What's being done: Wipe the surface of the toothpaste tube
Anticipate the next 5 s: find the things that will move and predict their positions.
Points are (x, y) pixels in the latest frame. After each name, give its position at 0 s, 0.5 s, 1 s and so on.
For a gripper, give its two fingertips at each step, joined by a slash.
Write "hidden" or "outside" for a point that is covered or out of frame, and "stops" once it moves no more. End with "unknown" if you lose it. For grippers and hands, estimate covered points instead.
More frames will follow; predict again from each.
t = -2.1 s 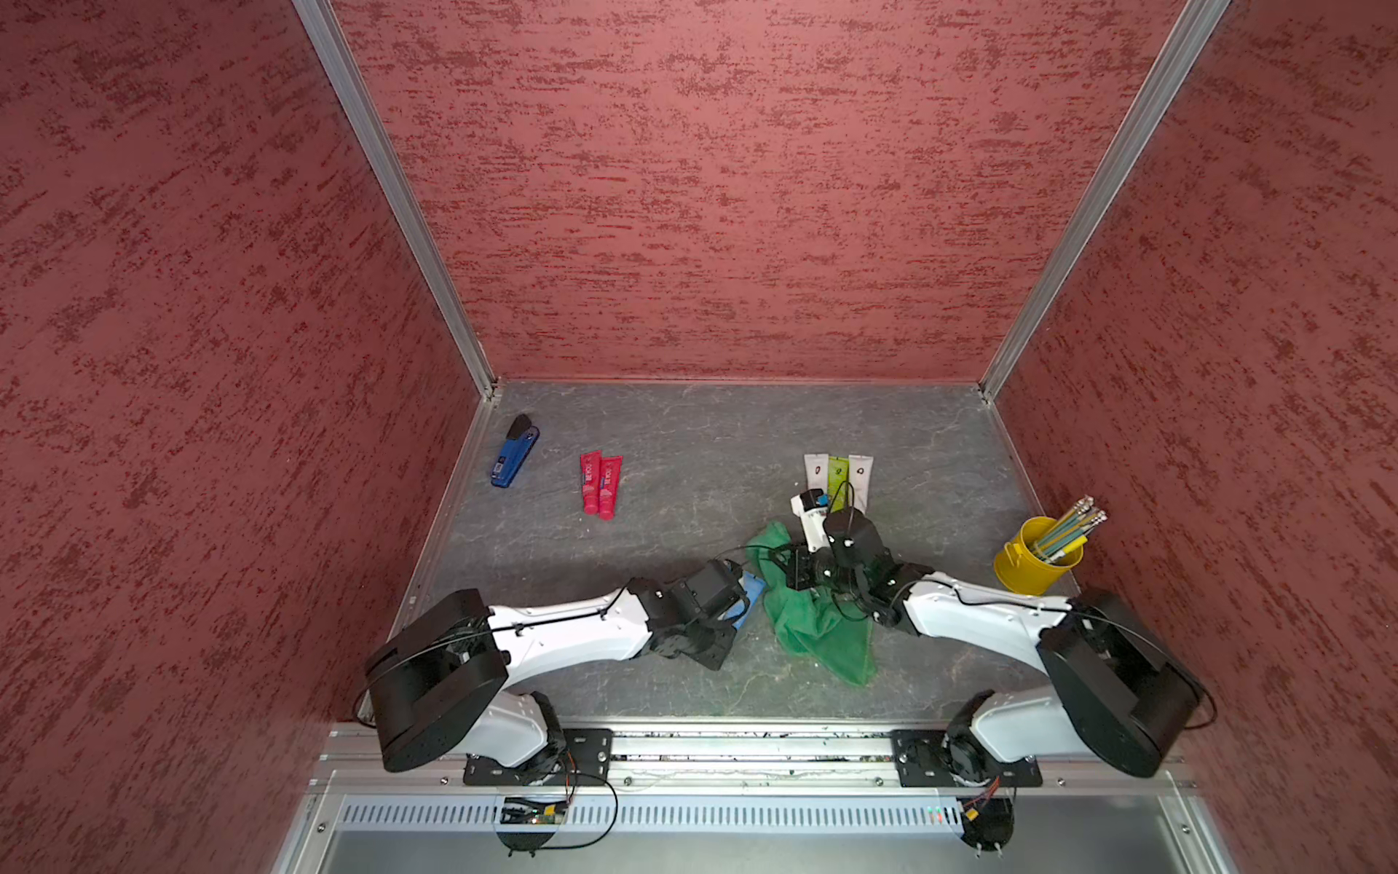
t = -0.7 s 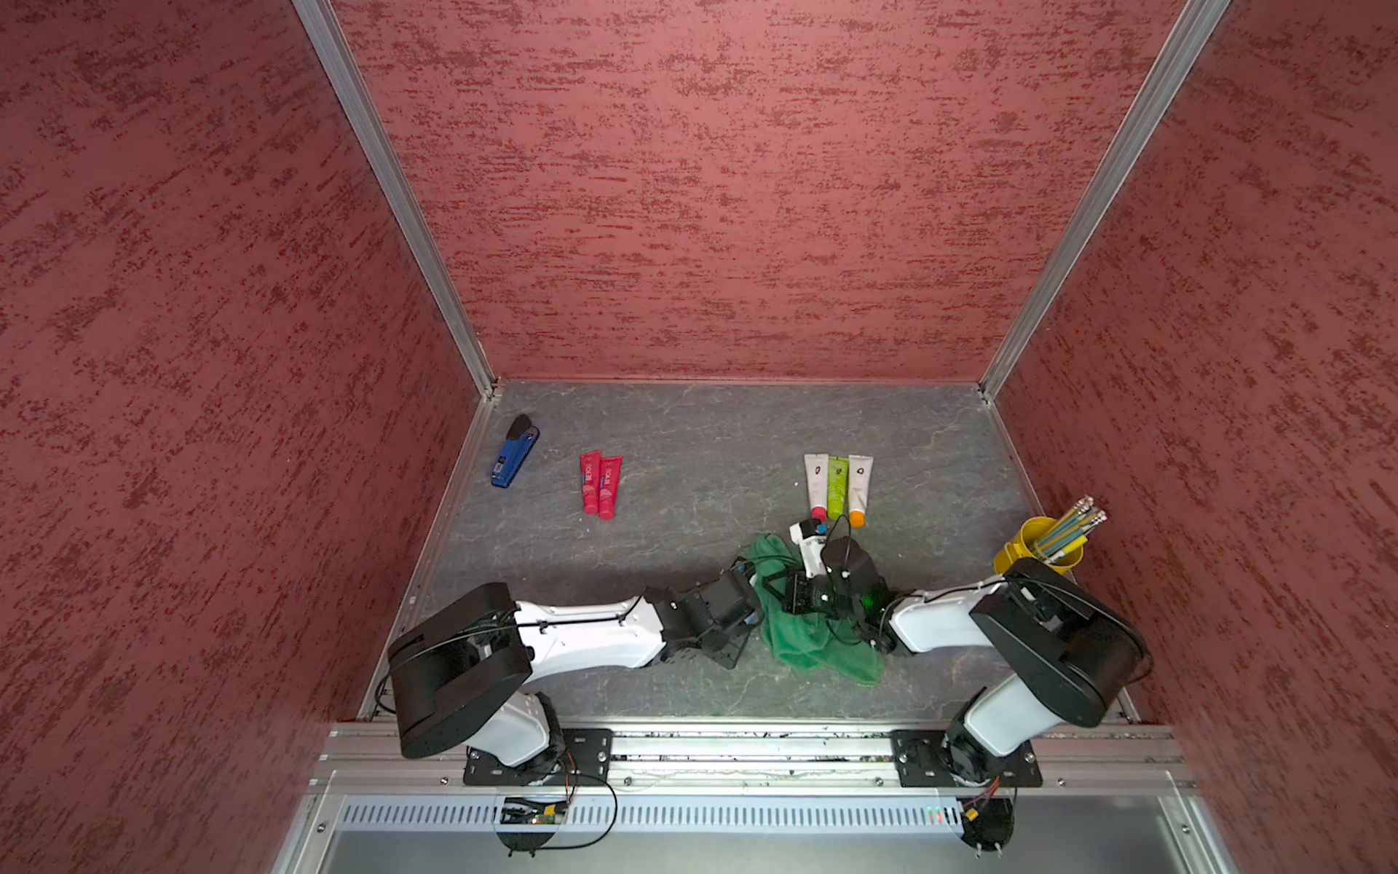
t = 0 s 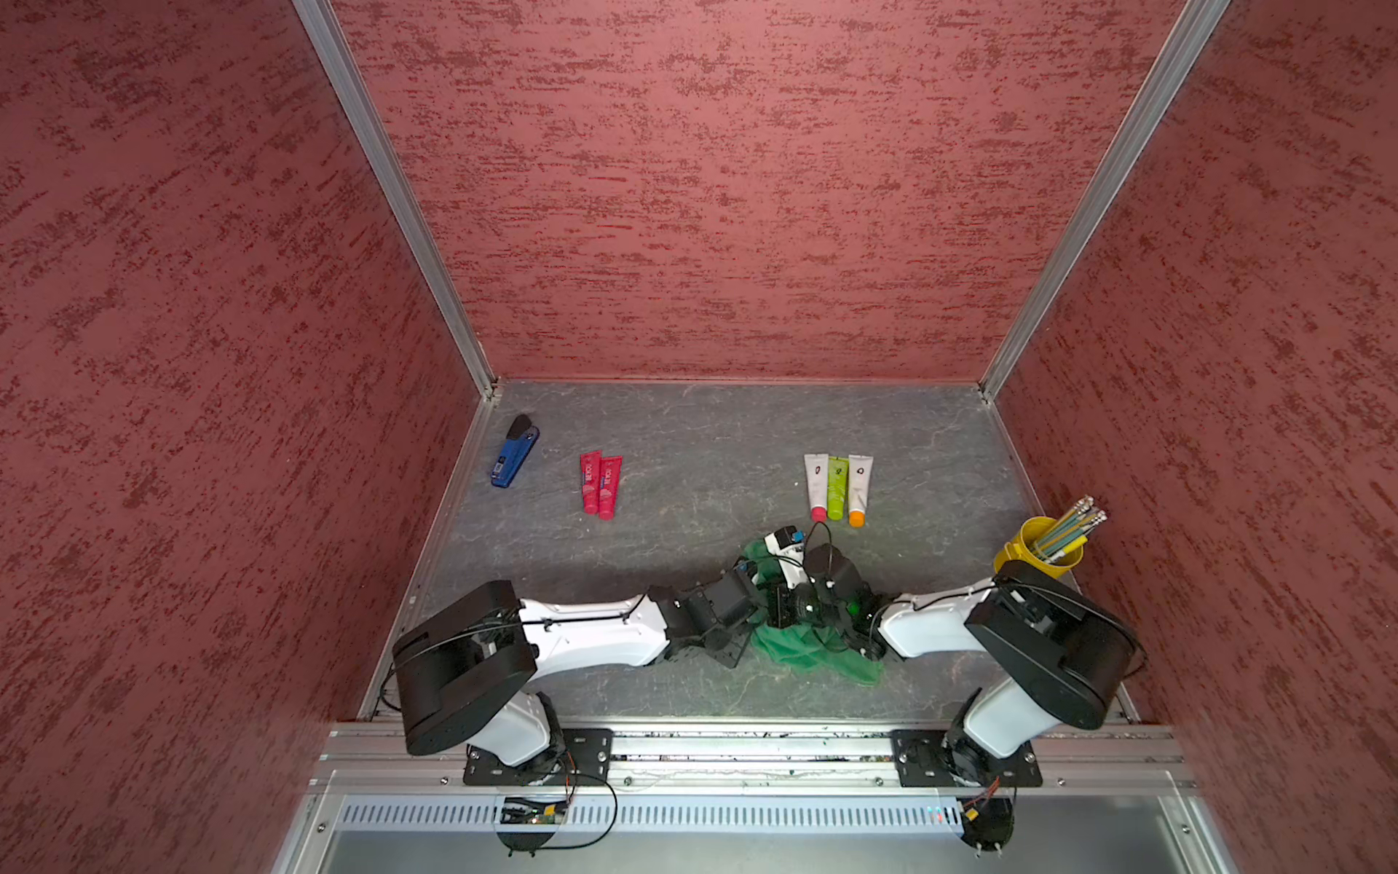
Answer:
blue toothpaste tube: hidden hidden hidden (747, 601) hidden hidden hidden hidden hidden (734, 590) (685, 538)
robot's left gripper: (727, 628)/(739, 635) (728, 625)/(740, 632) (728, 626)/(739, 633) (728, 625)/(740, 632) (728, 625)/(740, 632) (725, 621)/(737, 627) (724, 622)/(736, 628) (725, 621)/(736, 628) (725, 622)/(736, 629) (716, 610)/(728, 615) (650, 542)/(662, 541)
robot's right gripper: (746, 595)/(748, 595) (771, 564)/(774, 564) (755, 596)/(758, 595) (784, 576)/(787, 576) (763, 597)/(765, 596) (768, 573)/(770, 572) (750, 575)/(752, 575) (759, 564)/(761, 564) (758, 565)/(760, 565) (781, 592)/(783, 592) (818, 581)/(820, 581)

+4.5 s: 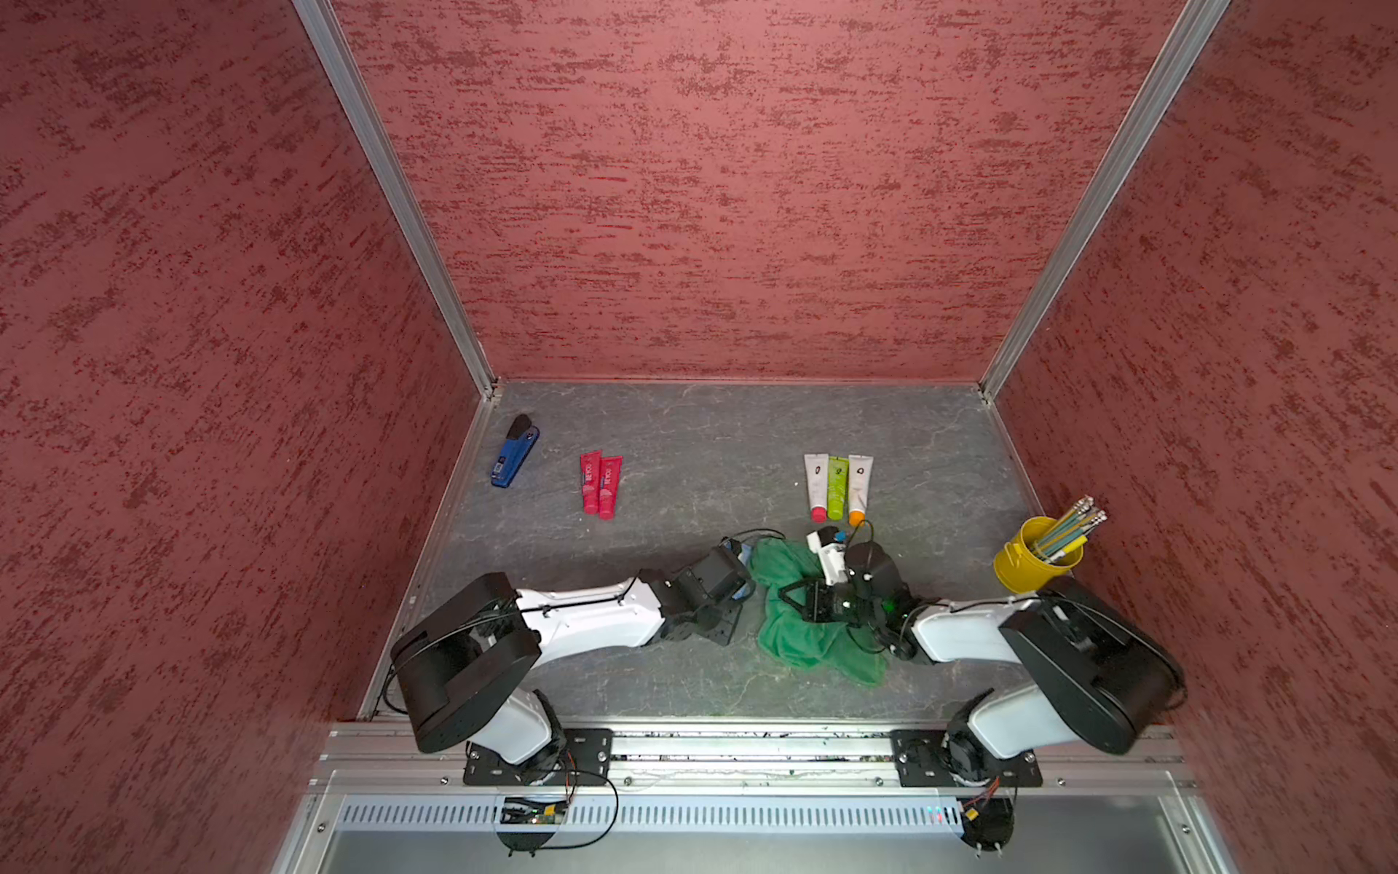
blue toothpaste tube: (734, 590) (685, 538) (637, 487) (624, 479) stops
robot's left gripper: (716, 610)/(728, 615) (650, 542)/(662, 541) (627, 509)/(639, 507) (611, 511)/(632, 507) (611, 487)/(638, 483) (624, 494)/(650, 490) (646, 488)/(674, 485) (797, 472)/(828, 475) (791, 497)/(821, 500) (801, 511)/(828, 514) (792, 508)/(810, 510)
robot's right gripper: (781, 592)/(783, 592) (818, 581)/(820, 581) (819, 587)/(821, 586) (819, 588)/(821, 587) (819, 588)/(821, 588) (819, 588)/(821, 588) (817, 594)/(819, 594) (825, 612)/(827, 612) stops

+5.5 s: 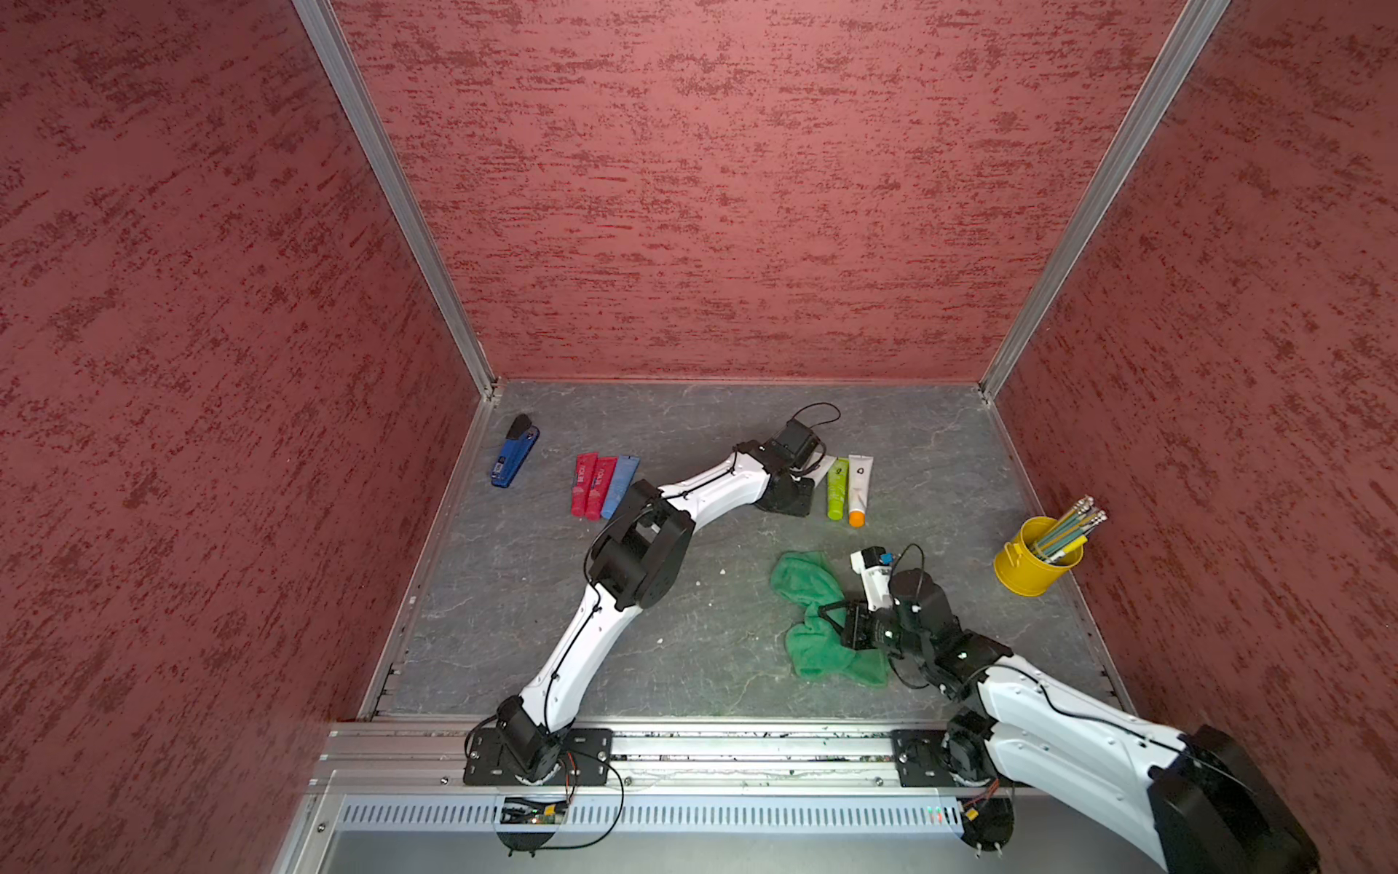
white toothpaste tube with red cap: (810, 483) (786, 487) (754, 557) (740, 594) (743, 599) hidden hidden hidden hidden hidden hidden
robot's left gripper: (788, 503)/(804, 506) (770, 518)/(781, 521) (704, 591)/(716, 597) (714, 628)/(730, 640) stops
robot's right gripper: (822, 610)/(825, 610) (823, 606)/(825, 606) (816, 570)/(818, 570) (793, 541)/(796, 541) (767, 561)/(769, 560) (742, 588)/(744, 587) (772, 552)/(774, 552) (742, 600)/(744, 600) (764, 580)/(766, 580) (750, 572)/(752, 571) (747, 578)/(749, 578)

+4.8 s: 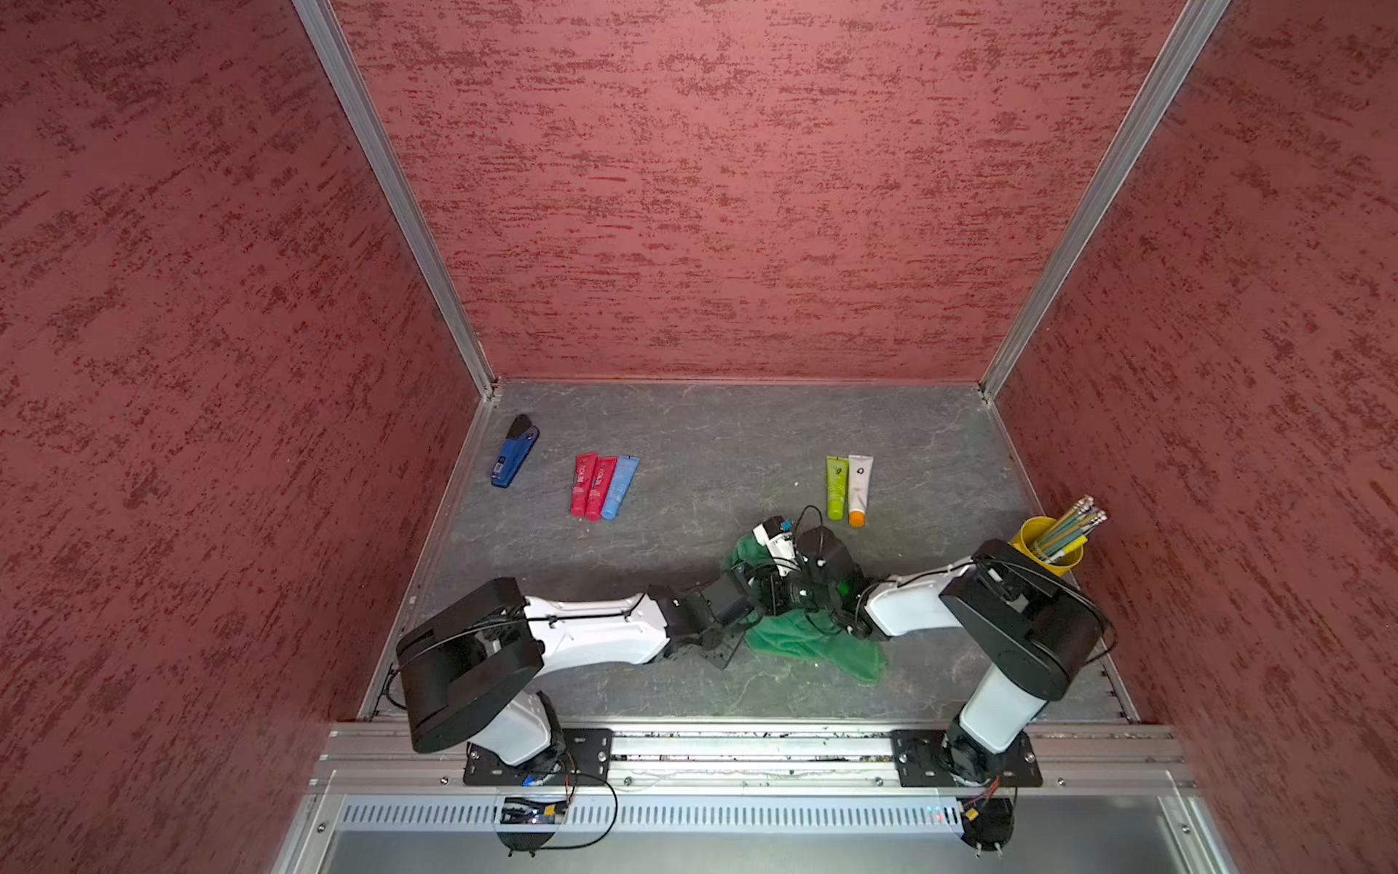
white toothpaste tube with red cap: hidden (725, 581) (709, 559) (685, 525) (686, 525) (713, 562) (717, 570) (719, 565) stops
robot's left gripper: (717, 626)/(729, 635) (716, 622)/(729, 630) (690, 565)/(704, 569) (658, 528)/(671, 530) (676, 533)/(688, 534) (694, 590)/(716, 597) (686, 590)/(703, 590) (691, 590)/(706, 587) (695, 575)/(714, 571) (707, 564)/(722, 561) (719, 563)/(725, 563)
robot's right gripper: (737, 588)/(739, 587) (789, 563)/(791, 563) (812, 597)/(814, 597) (809, 601)/(811, 600) stops

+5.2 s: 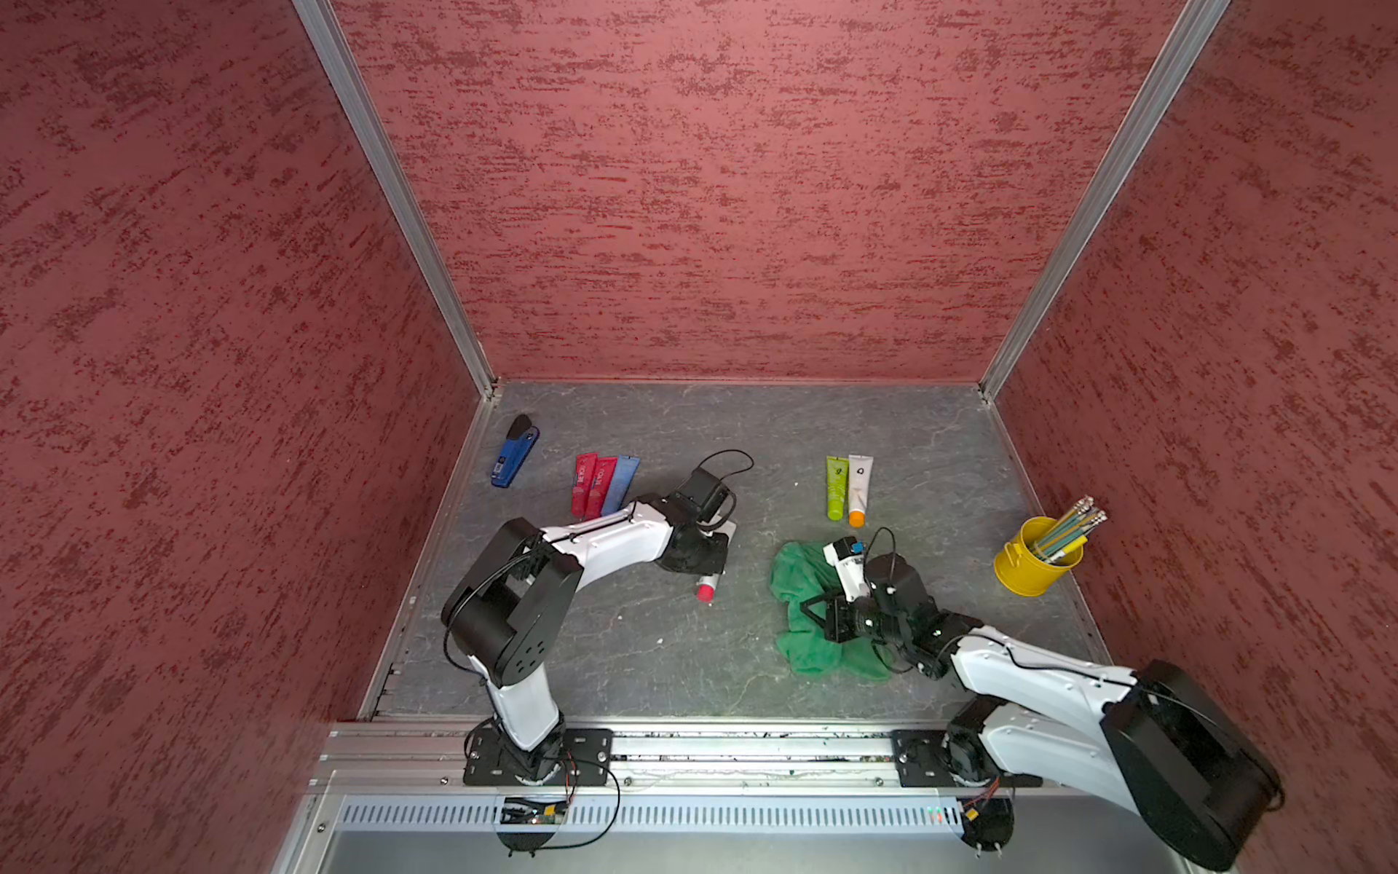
white toothpaste tube with red cap: (716, 562) (679, 562) (686, 559) (692, 564) (690, 559) (716, 572) (727, 589) (736, 603) stops
robot's left gripper: (708, 564)/(713, 565) (659, 561)/(664, 564) (696, 569)/(715, 584) (652, 565)/(686, 570) (662, 594)/(688, 596) (696, 607)/(709, 611) (712, 627)/(729, 638) (718, 638)/(730, 646) stops
robot's right gripper: (804, 606)/(806, 605) (803, 605)/(805, 604) (803, 605)/(805, 605) (803, 607)/(805, 606) (803, 608)/(805, 607) (805, 585)/(807, 584) (779, 557)/(781, 556) (767, 569)/(769, 568) (746, 584)/(748, 583) (750, 581)/(752, 581) (763, 573)/(765, 572)

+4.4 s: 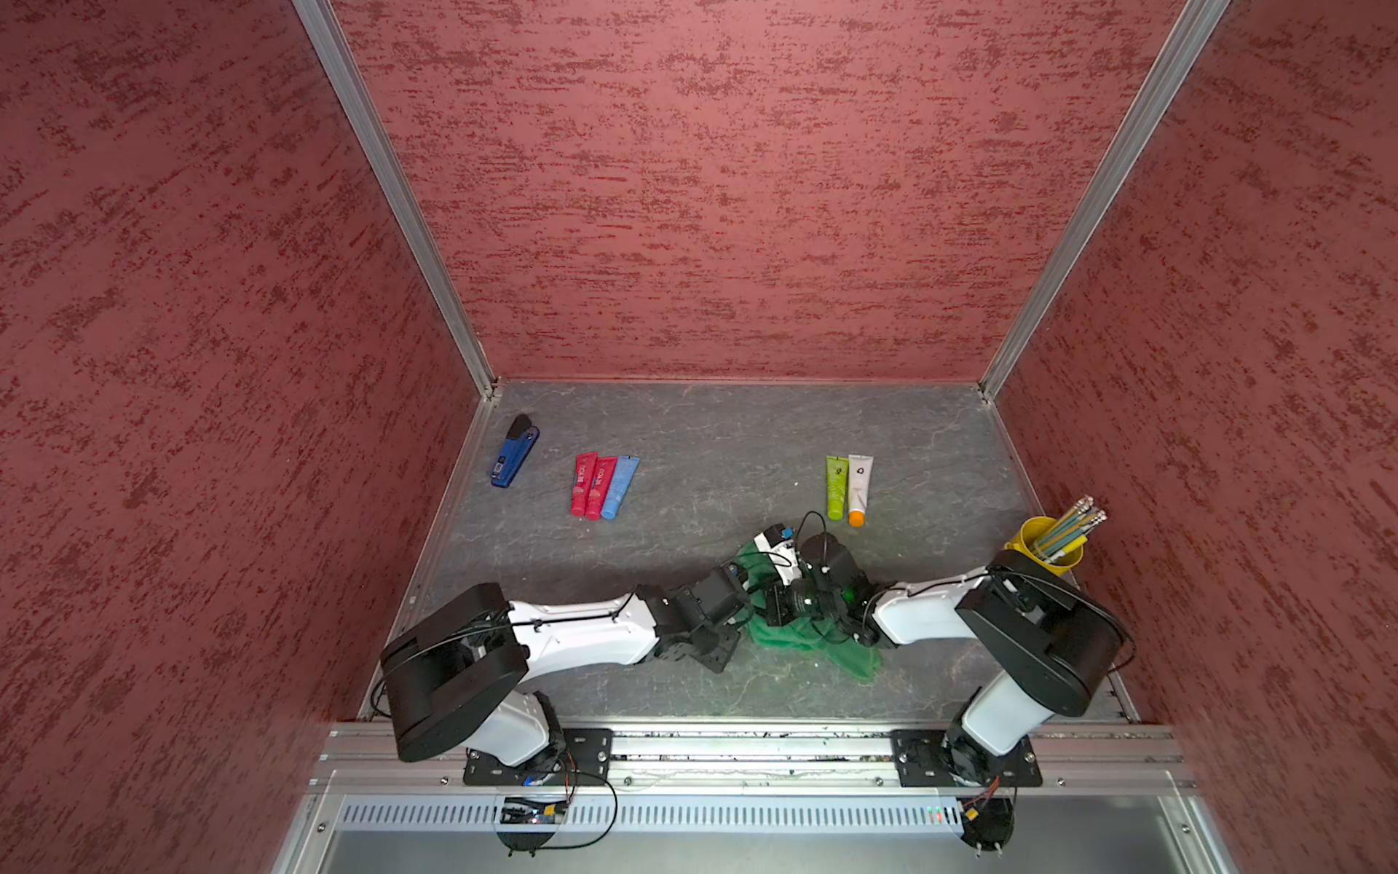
robot's right gripper: (742, 595)/(744, 595) (766, 567)/(768, 566) (739, 600)/(741, 599) (768, 573)/(770, 573) (745, 597)/(747, 596) (775, 572)/(778, 572) (754, 584)/(756, 584) (778, 559)/(780, 559) (747, 592)/(749, 592) (768, 575)/(770, 575) (755, 585)/(757, 585)

